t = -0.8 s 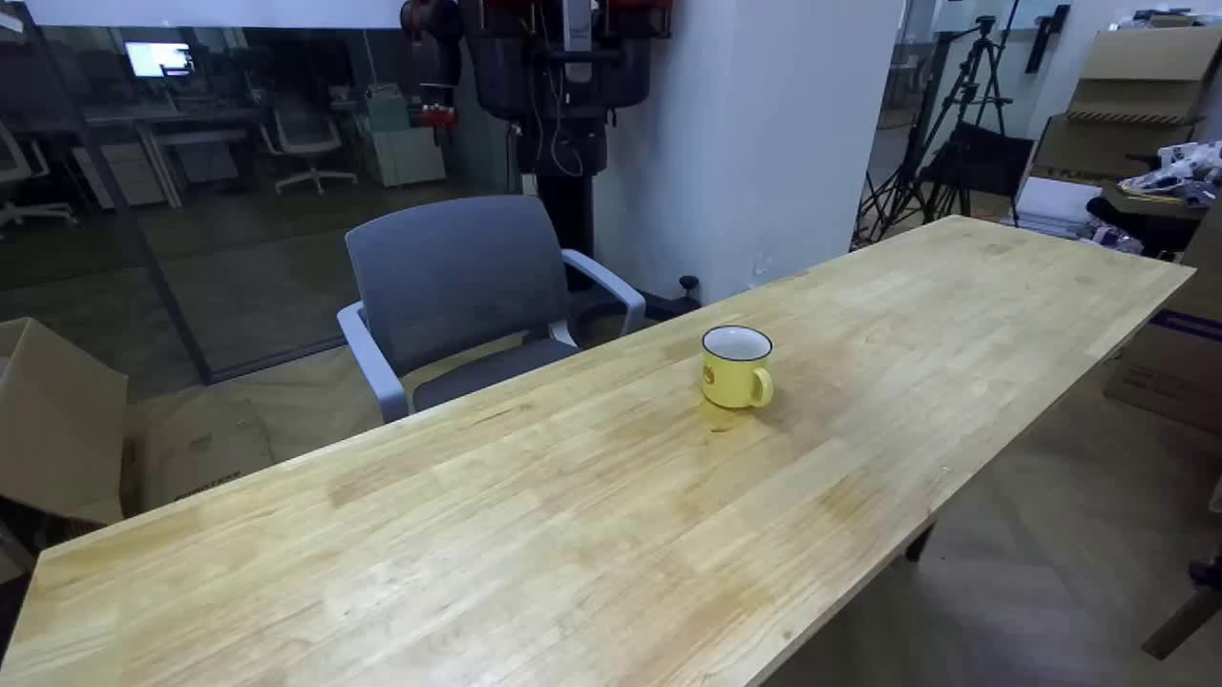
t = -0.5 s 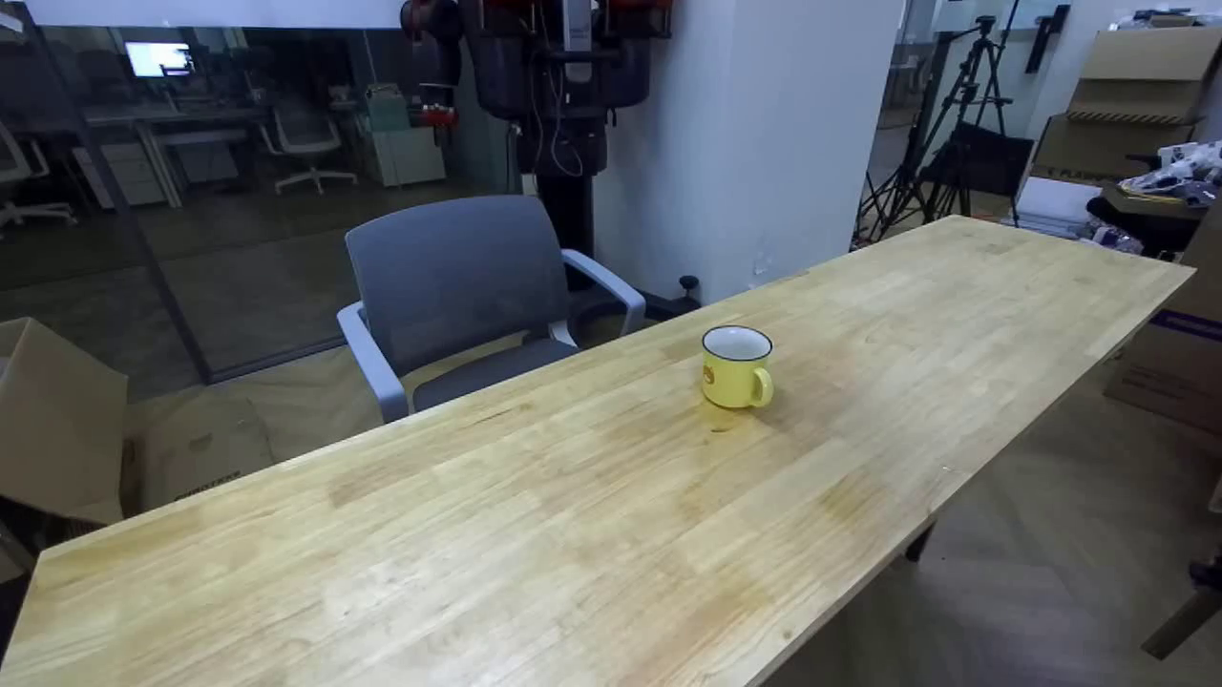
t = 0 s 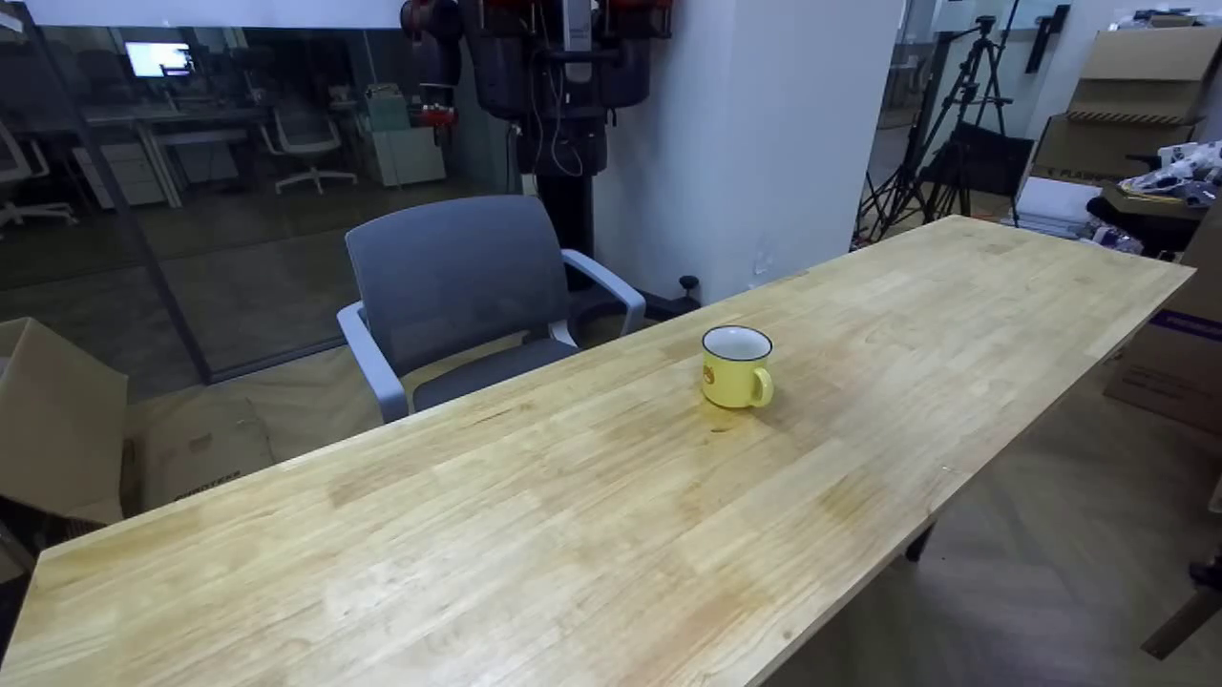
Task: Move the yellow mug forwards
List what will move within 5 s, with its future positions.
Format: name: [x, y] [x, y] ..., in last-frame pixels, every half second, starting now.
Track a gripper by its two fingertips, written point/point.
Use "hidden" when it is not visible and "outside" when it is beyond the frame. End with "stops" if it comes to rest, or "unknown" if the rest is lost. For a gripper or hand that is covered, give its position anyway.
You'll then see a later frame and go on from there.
gripper: outside outside [945, 39]/[895, 75] [916, 75]/[866, 114] [822, 153]/[800, 179] [817, 168]/[797, 193] [811, 230]/[795, 258] [782, 269]/[774, 303] [753, 283]/[740, 314] [738, 315]/[719, 341] [746, 331]/[728, 357]

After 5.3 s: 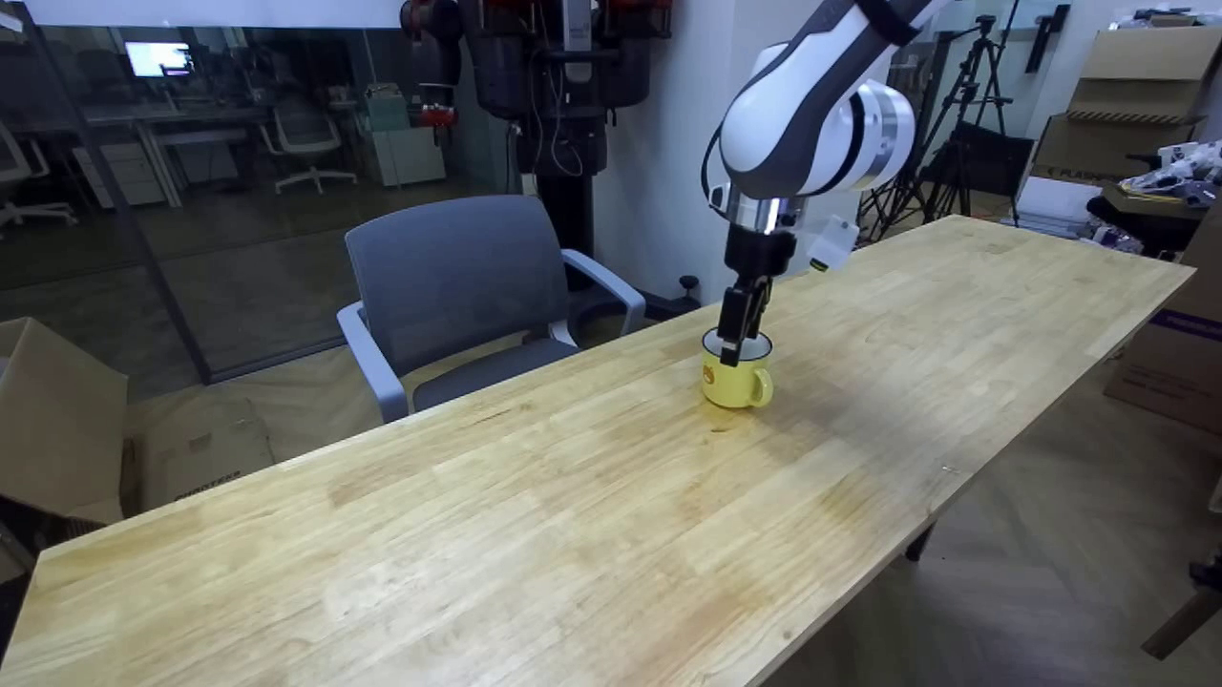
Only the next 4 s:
yellow mug: [737, 366] [747, 368] [747, 363] [744, 361] [737, 365] [737, 387] [752, 424] [757, 436] [762, 447]
gripper: [748, 337]/[730, 363] [753, 359]/[736, 385] [738, 370]/[730, 382] [731, 376]/[730, 379] [729, 378]/[727, 381] [718, 401]/[716, 404] [732, 441]/[729, 445] [737, 454]/[733, 457] [775, 425]/[744, 443]

